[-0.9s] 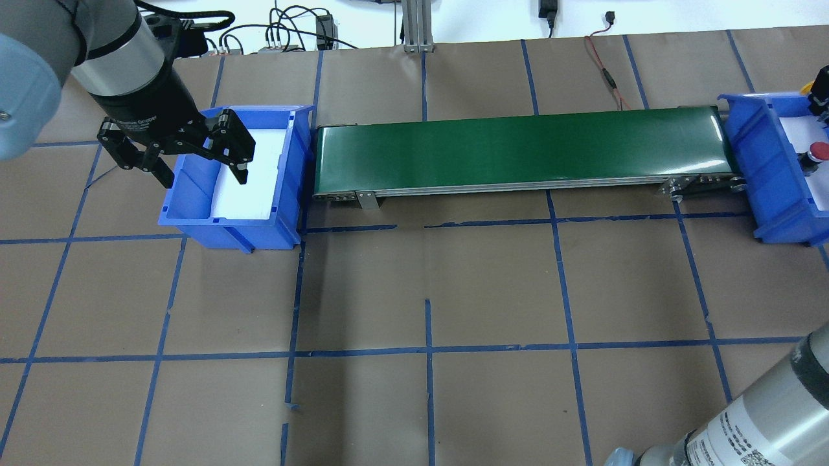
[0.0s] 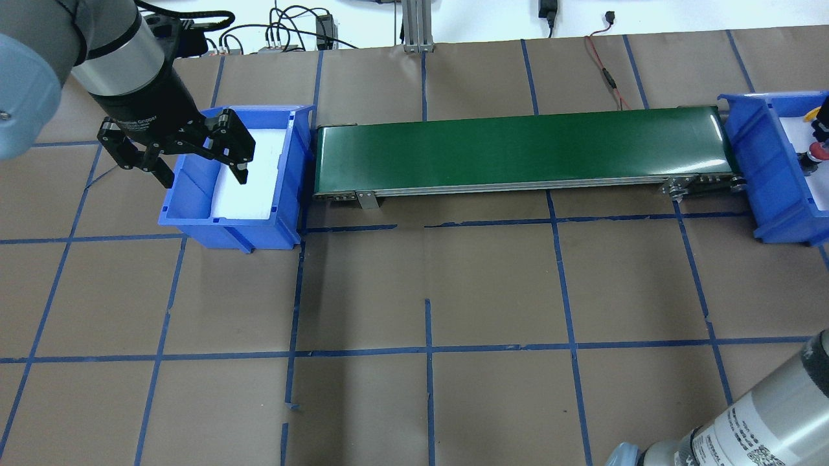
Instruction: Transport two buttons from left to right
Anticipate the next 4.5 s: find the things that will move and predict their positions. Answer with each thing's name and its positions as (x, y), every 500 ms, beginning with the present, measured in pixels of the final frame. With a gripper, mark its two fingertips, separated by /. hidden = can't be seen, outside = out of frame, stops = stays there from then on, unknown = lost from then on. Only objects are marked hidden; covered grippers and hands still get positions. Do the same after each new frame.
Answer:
yellow-capped push button: (821, 119) (825, 124) (826, 123) (826, 122) (823, 125) (805, 133) (786, 128) stops
robot's right gripper: (822, 137)/outside (828, 143)/outside (828, 139)/outside (828, 137)/outside (823, 142)/outside (821, 137)/outside outside outside (769, 76)/outside (666, 76)/(738, 71)

